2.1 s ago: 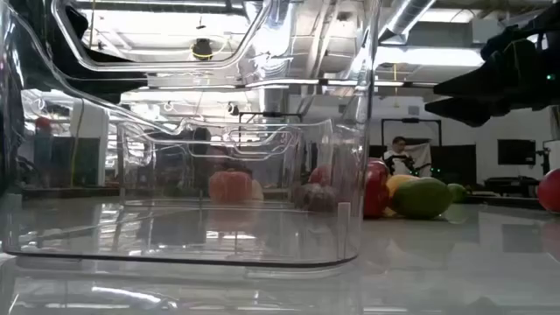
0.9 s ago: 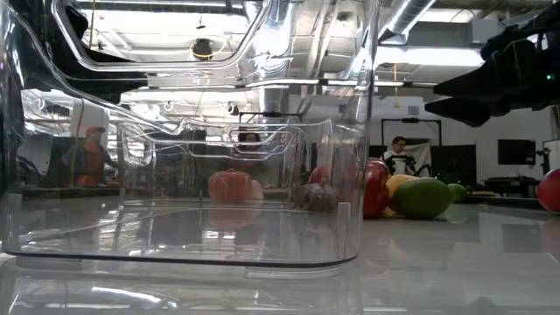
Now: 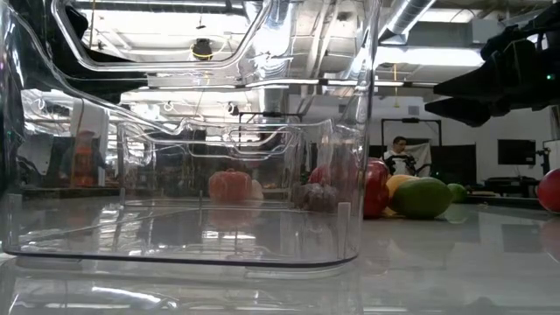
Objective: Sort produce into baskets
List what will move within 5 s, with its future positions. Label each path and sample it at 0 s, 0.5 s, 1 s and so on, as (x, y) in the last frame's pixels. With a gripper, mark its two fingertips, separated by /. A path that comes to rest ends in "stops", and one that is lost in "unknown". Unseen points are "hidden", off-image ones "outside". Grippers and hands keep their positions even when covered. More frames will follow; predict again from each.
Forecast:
robot's left gripper: (144, 75)/(138, 71) (144, 75)/(138, 71) (147, 78)/(142, 71) (148, 79)/(143, 71) (130, 38)/(119, 30) (147, 39)/(142, 30) (201, 79)/(203, 76) (238, 129)/(244, 126) (248, 158)/(262, 154) (245, 174)/(260, 175) (237, 162)/(246, 165)
robot's right gripper: (430, 97)/(424, 113) (430, 97)/(424, 113) (430, 97)/(424, 113) (429, 96)/(424, 112) (422, 86)/(426, 109) (423, 76)/(425, 100) (395, 74)/(400, 91) (376, 77)/(383, 91) (371, 41)/(378, 54) (369, 35)/(375, 46) (365, 41)/(371, 52)

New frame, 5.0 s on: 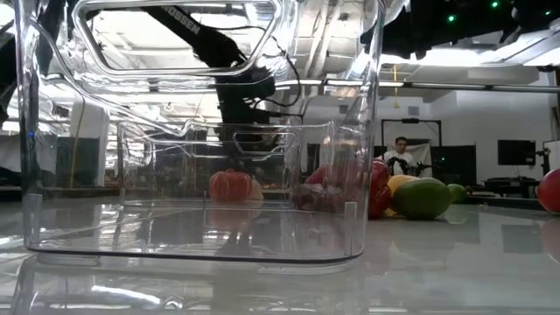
small orange pumpkin: (230, 186) (230, 186) (230, 187) (227, 187) (227, 187) (220, 186) (227, 183) (238, 179) (247, 178) (250, 186) (250, 186)
robot's left gripper: (237, 163)/(247, 167) (233, 156)/(246, 152) (219, 166)/(241, 161) (220, 182)/(245, 178) (221, 182)/(244, 175) (217, 191)/(236, 187) (214, 179)/(227, 178) (263, 118)/(270, 104) (256, 127)/(258, 125) (256, 142)/(270, 139) (247, 166)/(265, 165)

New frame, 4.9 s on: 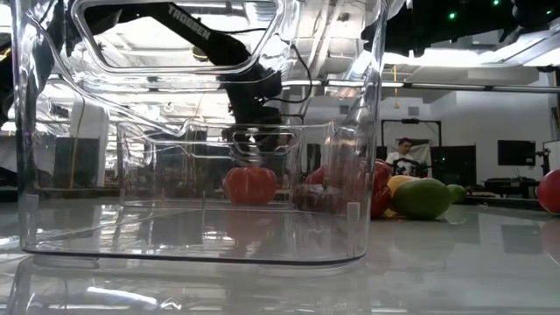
white garlic bulb: hidden hidden hidden hidden hidden hidden hidden hidden hidden (251, 109) (248, 128)
robot's left gripper: (249, 163)/(267, 162) (245, 182)/(263, 182) (237, 178)/(260, 177) (239, 187)/(265, 183) (240, 185)/(266, 181) (240, 190)/(266, 186) (243, 191)/(267, 189) (245, 191)/(259, 191) (249, 167)/(258, 166) (250, 115)/(255, 108) (253, 116)/(264, 108)
robot's right gripper: (364, 35)/(369, 47) (365, 39)/(369, 50) (365, 40)/(369, 53) (364, 33)/(367, 47) (364, 31)/(367, 45) (364, 29)/(367, 43) (364, 29)/(367, 43) (364, 30)/(367, 44) (364, 31)/(367, 45) (363, 28)/(367, 42) (368, 56)/(368, 67)

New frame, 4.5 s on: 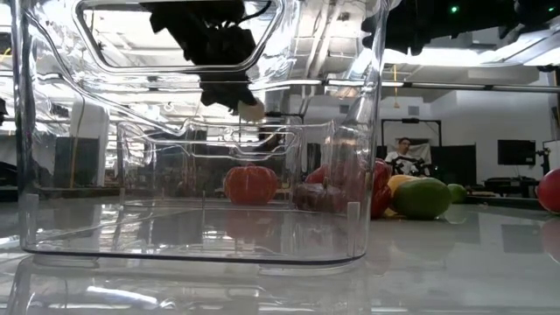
white garlic bulb: (251, 109) (248, 128) (244, 146) (242, 157) stops
red bell pepper: (331, 182) (331, 182) (331, 182) (331, 182) (326, 182) (320, 182) (318, 182) stops
robot's left gripper: (250, 115)/(255, 108) (253, 116)/(264, 108) (271, 103)/(279, 98) (248, 82)/(254, 76) (243, 89)/(250, 81) (242, 90)/(249, 83) (241, 92)/(248, 85) stops
robot's right gripper: (363, 28)/(367, 42) (368, 56)/(368, 67) (346, 118)/(343, 125) (341, 149)/(346, 153) (338, 176)/(351, 174) (337, 181)/(347, 178) (344, 184)/(344, 184) (339, 184)/(347, 180) (330, 184)/(334, 183) (328, 184)/(331, 183) (321, 165)/(327, 162)

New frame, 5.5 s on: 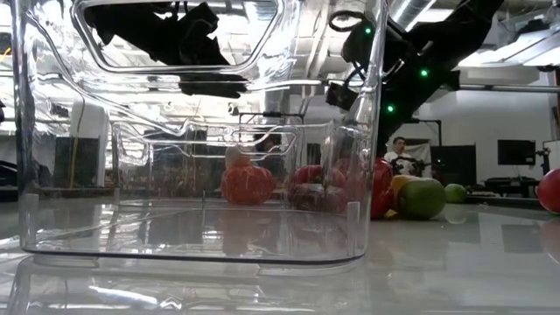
small orange pumpkin: (247, 185) (247, 185) (247, 185) (247, 185) (247, 185) (247, 185) (247, 185) (247, 185) (247, 185) (247, 185) (236, 185)
white garlic bulb: (238, 157) (238, 157) (238, 157) (238, 157) (238, 157) (238, 157) (238, 157) (238, 157) (207, 177) (186, 187) (183, 188)
red bell pepper: (315, 182) (315, 182) (315, 182) (315, 182) (309, 182) (307, 182) (305, 183) (304, 182) (313, 160) (287, 122) (253, 168)
robot's left gripper: (241, 94)/(247, 87) (241, 94)/(247, 87) (241, 94)/(247, 87) (241, 93)/(247, 87) (240, 94)/(247, 88) (241, 92)/(248, 85) (241, 92)/(248, 86) (240, 94)/(247, 87) (240, 94)/(247, 88) (243, 88)/(250, 82) (261, 28)/(269, 17)
robot's right gripper: (322, 174)/(326, 170) (321, 175)/(324, 172) (322, 175)/(323, 173) (327, 178)/(327, 178) (327, 134)/(327, 134) (311, 154)/(318, 150) (306, 165)/(315, 159) (303, 185)/(313, 178) (308, 169)/(318, 161) (287, 88)/(295, 94) (332, 104)/(339, 106)

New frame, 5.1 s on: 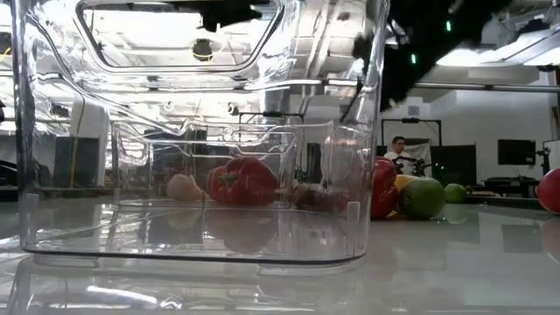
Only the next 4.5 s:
small orange pumpkin: (233, 185) (233, 185) (233, 185) (233, 185) (233, 185) (233, 185) (224, 185) (220, 184) stops
red bell pepper: (246, 181) (246, 181) (246, 181) (246, 181) (246, 181) (246, 181) (232, 181) stops
yellow-brown onion: hidden hidden hidden hidden (339, 140) (277, 79) (269, 170) (264, 179) stops
robot's left gripper: (262, 16)/(270, 4) outside outside outside outside (237, 6)/outside (237, 7)/outside (237, 12)/outside (238, 18)/(247, 8) (237, 18)/(247, 9)
robot's right gripper: (343, 123)/(352, 124) (357, 160)/(369, 163) (350, 184)/(362, 184) (350, 189)/(361, 189) (329, 131)/(338, 139) (256, 71)/(269, 81) (281, 81)/(293, 88) (332, 125)/(347, 125) (331, 179)/(346, 174) (338, 199)/(348, 193)

